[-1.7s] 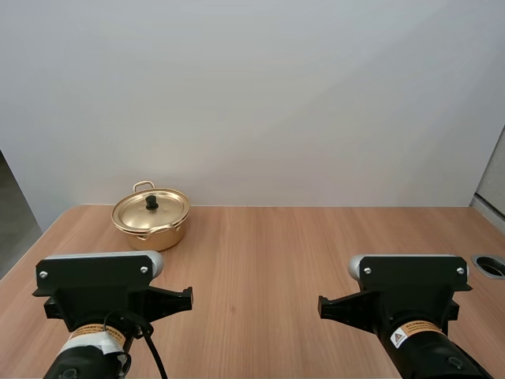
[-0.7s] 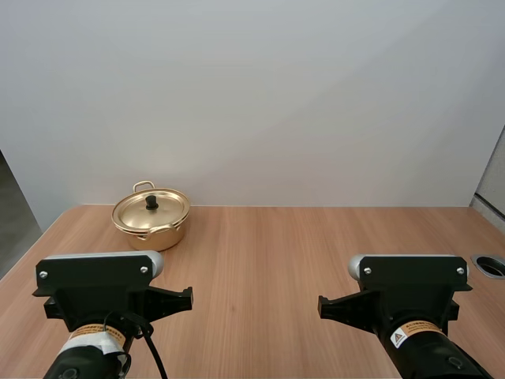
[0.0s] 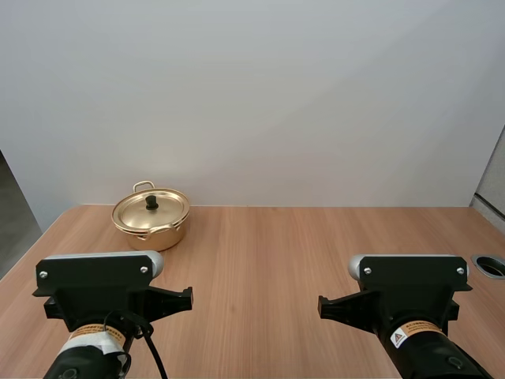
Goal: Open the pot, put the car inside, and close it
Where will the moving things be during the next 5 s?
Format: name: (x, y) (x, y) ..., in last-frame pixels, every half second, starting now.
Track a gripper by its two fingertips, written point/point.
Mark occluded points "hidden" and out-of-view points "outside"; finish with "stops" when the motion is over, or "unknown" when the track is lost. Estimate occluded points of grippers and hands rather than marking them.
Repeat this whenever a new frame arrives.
robot's left gripper: (145, 265)/(145, 265) (145, 265)/(145, 265) (145, 265)/(145, 265) (145, 265)/(145, 265) (138, 219)/(138, 219) (106, 107)/(106, 107) (107, 85)/(107, 85) (87, 136)/(131, 149) (120, 170)/(160, 176) (139, 187)/(173, 193) (145, 189)/(177, 195)
robot's right gripper: (364, 277)/(364, 277) (364, 277)/(364, 277) (364, 277)/(364, 277) (364, 277)/(364, 277) (374, 239)/(374, 239) (396, 137)/(396, 137) (408, 117)/(408, 117) (398, 171)/(438, 158) (390, 209)/(438, 202) (402, 215)/(452, 206) (402, 215)/(451, 206)

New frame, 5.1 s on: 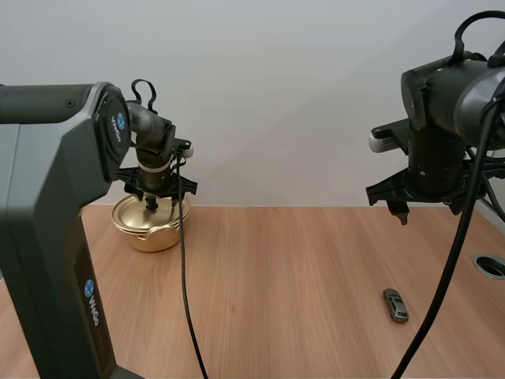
gold pot lid with black knob: (151, 209) (145, 178) (140, 151) (139, 142) (135, 133) (128, 122) (95, 80) (51, 36) (1, 17) (1, 14) (0, 11)
small gray toy car: (395, 306) (395, 306) (395, 306) (395, 306) (395, 306) (390, 305) (373, 258) (341, 203) (254, 173) (201, 191) (148, 208)
robot's left gripper: (144, 194)/(176, 200) (145, 196)/(158, 198) (139, 123)/(154, 125) (138, 119)/(154, 121) (135, 114)/(152, 116) (126, 101)/(145, 105) (104, 68)/(126, 73) outside/(70, 3) outside outside outside
robot's right gripper: (402, 215)/(451, 206) (402, 216)/(451, 207) (396, 227)/(446, 231) (372, 282)/(419, 286) (377, 298)/(421, 298) (370, 312)/(407, 314) (380, 288)/(399, 289) (340, 205)/(357, 205) (229, 183)/(244, 180) (144, 206)/(159, 199) (142, 211)/(155, 204)

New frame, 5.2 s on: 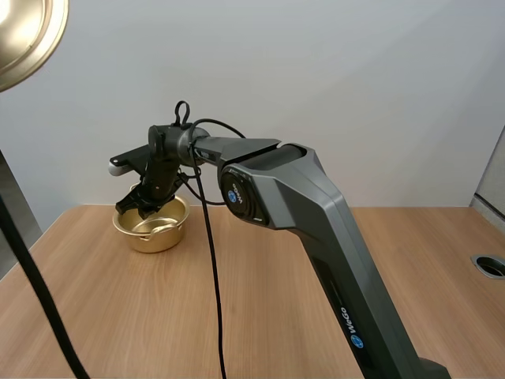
gold pot lid with black knob: (0, 11) (0, 11) (0, 16) (67, 105) (124, 178) (138, 186) (150, 194) (153, 205) stops
small gray toy car: (148, 212) (161, 223) (161, 223) (161, 223) (161, 223) (161, 223) (161, 223) hidden hidden hidden hidden
robot's left gripper: outside outside outside (2, 45)/(34, 55) (127, 160)/(142, 162) (143, 173)/(156, 175) (149, 183)/(161, 185) (152, 201)/(164, 202) (152, 205)/(165, 206) (139, 167)/(170, 174) (127, 135)/(127, 135)
robot's right gripper: (142, 213)/(155, 206) (143, 209)/(168, 196) (185, 158)/(186, 157) (237, 112)/(237, 112) outside outside outside outside outside outside outside

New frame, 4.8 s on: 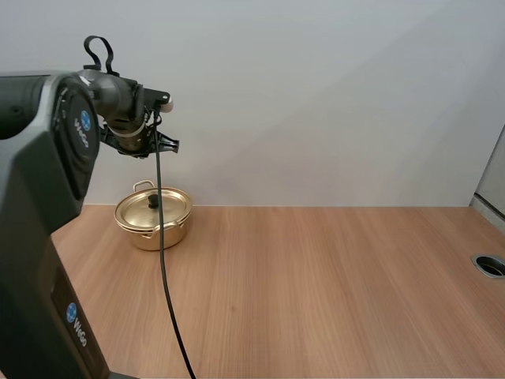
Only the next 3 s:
robot's left gripper: (138, 150)/(141, 150) (115, 97)/(115, 97) (122, 70)/(123, 70) (127, 90)/(127, 90) (141, 238)/(141, 238) (147, 266)/(147, 266) (147, 266)/(147, 266)
robot's right gripper: outside outside (395, 53)/(395, 53) (369, 103)/(369, 103) (372, 160)/(372, 160) (369, 267)/(369, 267) (368, 277)/(368, 277)

